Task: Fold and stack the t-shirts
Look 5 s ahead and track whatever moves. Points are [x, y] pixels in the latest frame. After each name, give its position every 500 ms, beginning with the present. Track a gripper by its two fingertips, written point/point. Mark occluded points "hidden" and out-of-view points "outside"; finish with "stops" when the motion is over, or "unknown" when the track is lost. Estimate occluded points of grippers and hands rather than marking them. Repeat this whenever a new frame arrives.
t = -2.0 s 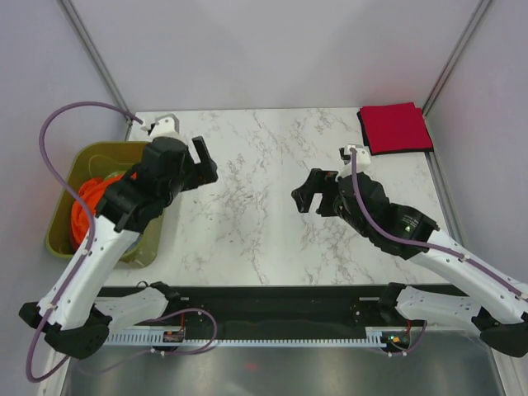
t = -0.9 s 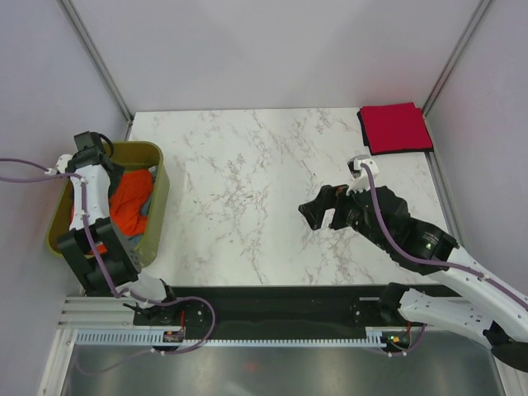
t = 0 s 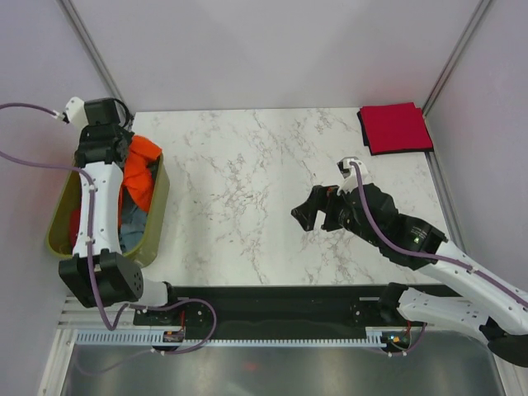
orange t-shirt: [134, 174] [200, 158] [259, 188] [286, 236] [287, 235] [288, 234] [292, 221] [298, 197] [307, 183] [309, 198] [291, 214]
robot's left gripper: [118, 140]/[118, 140] [133, 58]/[133, 58] [248, 198]/[254, 197] [226, 245]/[243, 240] [214, 238]/[234, 231] [221, 236]/[230, 232] [220, 195]/[220, 195] [197, 183]/[197, 183] [177, 157]/[177, 157] [174, 175]/[174, 175] [203, 187]/[203, 187]
robot's right gripper: [293, 211]/[318, 206] [298, 210]/[322, 206] [320, 209]/[345, 210] [316, 239]/[337, 241] [318, 242]/[334, 246] [319, 256]/[333, 263] [343, 205]/[343, 205] [368, 163]/[368, 163] [401, 124]/[401, 124] [439, 130]/[439, 130] [314, 123]/[314, 123]

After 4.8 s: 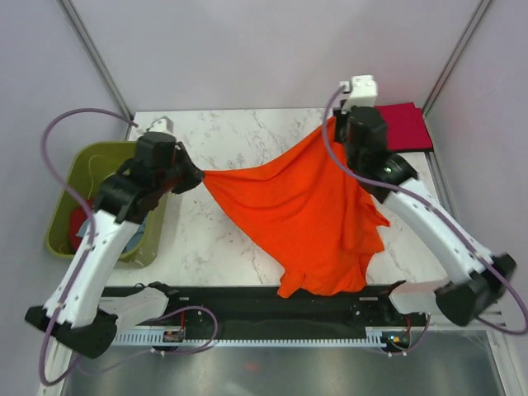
orange t-shirt: [305, 216] [281, 205] [276, 200] [276, 200] [279, 196] [285, 189] [292, 199] [300, 213] [303, 219] stops
robot's left gripper: [202, 173]/[202, 173] [197, 188]/[197, 188] [199, 185]/[199, 185] [201, 186]/[201, 186] [195, 190]/[195, 190] [188, 182]/[188, 182] [175, 175]/[175, 175] [190, 188]/[190, 188] [193, 188]/[193, 188] stops
robot's right gripper: [344, 114]/[344, 114] [273, 112]/[278, 110] [307, 155]/[320, 158] [335, 231]/[348, 238] [350, 226]/[350, 226] [361, 172]/[361, 172] [389, 159]/[389, 159] [346, 159]/[347, 159] [348, 157]/[361, 161] [349, 223]/[358, 231] [342, 224]/[349, 231]

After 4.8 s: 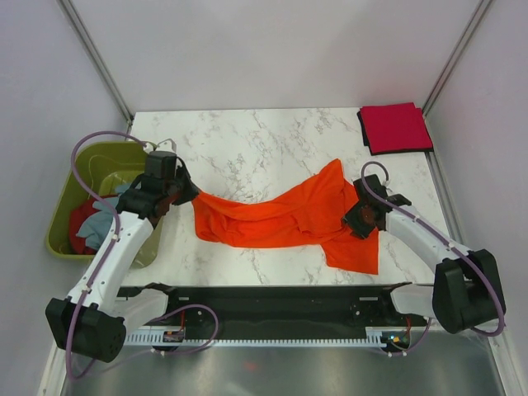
orange t-shirt: [303, 219] [305, 219] [308, 219] [324, 226] [329, 228] stops
robot's left gripper: [197, 189]/[197, 189] [199, 190]/[199, 190] [207, 195]/[207, 195] [225, 211]/[228, 210] [210, 208]/[217, 206] [205, 216]/[210, 212] [214, 223]/[219, 218] [212, 219]/[217, 215] [211, 218]/[216, 213] [216, 212]/[216, 212] [214, 210]/[214, 210]
robot's right gripper: [343, 225]/[351, 233] [344, 225]/[344, 225] [368, 201]/[368, 201] [391, 199]/[391, 199] [386, 197]/[386, 197] [381, 199]/[381, 199] [376, 202]/[376, 202] [374, 203]/[374, 203] [372, 203]/[372, 203] stops

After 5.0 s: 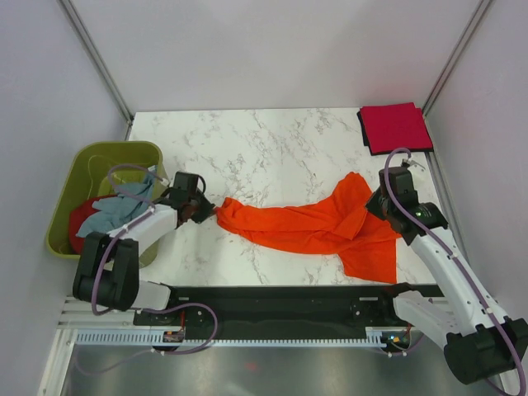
orange t-shirt: [329, 228] [321, 203] [318, 187] [401, 244] [396, 246] [395, 246] [395, 246] [395, 246] [382, 242] [329, 218] [313, 219]
robot's left gripper: [214, 210]/[214, 210] [195, 151]/[195, 151] [159, 131]/[159, 131] [195, 199]/[199, 196] [264, 215]/[274, 212] [341, 219]/[352, 220] [359, 196]/[370, 197] [367, 193]/[376, 194] [334, 186]/[334, 186] [249, 201]/[249, 201] [219, 206]/[229, 201]
robot's right gripper: [370, 203]/[370, 203] [384, 137]/[384, 137] [428, 109]/[428, 109] [437, 175]/[437, 175] [410, 208]/[410, 208] [412, 211]/[412, 211] [408, 214]/[408, 214] [408, 213]/[408, 213] [395, 209]/[395, 209] [378, 201]/[378, 201] [384, 208]/[384, 208]

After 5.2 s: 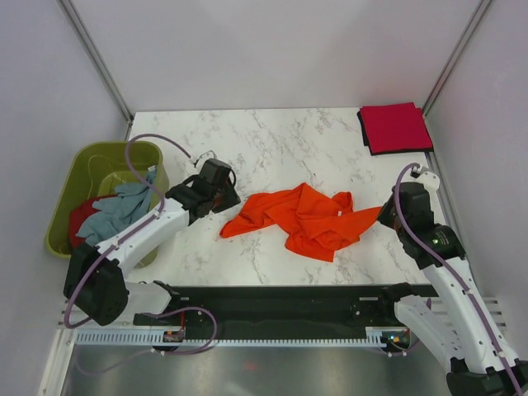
orange t-shirt: [306, 219] [306, 219] [306, 219] [306, 219] [306, 219] [306, 219] [306, 219] [305, 219] [290, 208] [278, 203] [308, 138]
robot's left gripper: [229, 202]/[238, 198] [237, 224]/[237, 224] [232, 226]/[238, 223] [260, 213]/[268, 212] [274, 235]/[285, 231] [282, 234]/[292, 228] [287, 231]/[291, 229] [279, 214]/[279, 214] [202, 174]/[202, 174] [200, 147]/[200, 147] [191, 64]/[191, 64]
robot's right gripper: [383, 208]/[383, 208] [378, 205]/[378, 205] [374, 204]/[374, 204] [371, 203]/[371, 203] [370, 204]/[370, 204] [367, 204]/[367, 204] [366, 206]/[366, 206] [363, 208]/[363, 208] [391, 160]/[391, 160] [399, 137]/[399, 137] [401, 33]/[401, 33]

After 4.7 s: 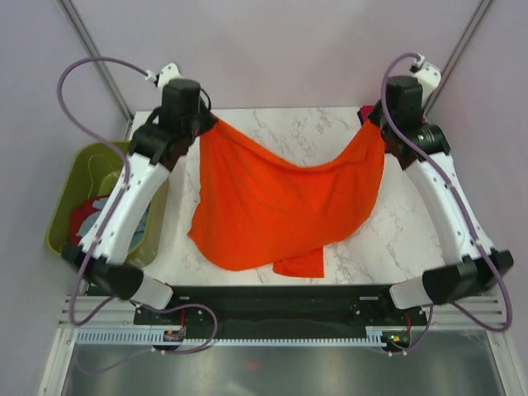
orange t-shirt: [282, 199] [327, 95] [296, 170] [291, 193] [289, 191] [288, 188] [287, 185] stops
robot's left gripper: [209, 114]/[209, 114] [181, 72]/[181, 72] [200, 216]/[200, 216] [196, 236]/[196, 236] [194, 233]/[194, 233] [194, 223]/[194, 223] [194, 217]/[194, 217] [194, 208]/[194, 208] [193, 204]/[193, 204] [192, 205]/[197, 199] [213, 201]/[222, 195]
robot's right gripper: [381, 107]/[381, 107] [441, 35]/[441, 35] [385, 191]/[385, 191] [381, 238]/[381, 238] [373, 228]/[373, 228] [370, 194]/[370, 194] [362, 175]/[362, 175] [356, 169]/[356, 169] [355, 160]/[355, 160] [350, 155]/[350, 155] [349, 165]/[359, 167]

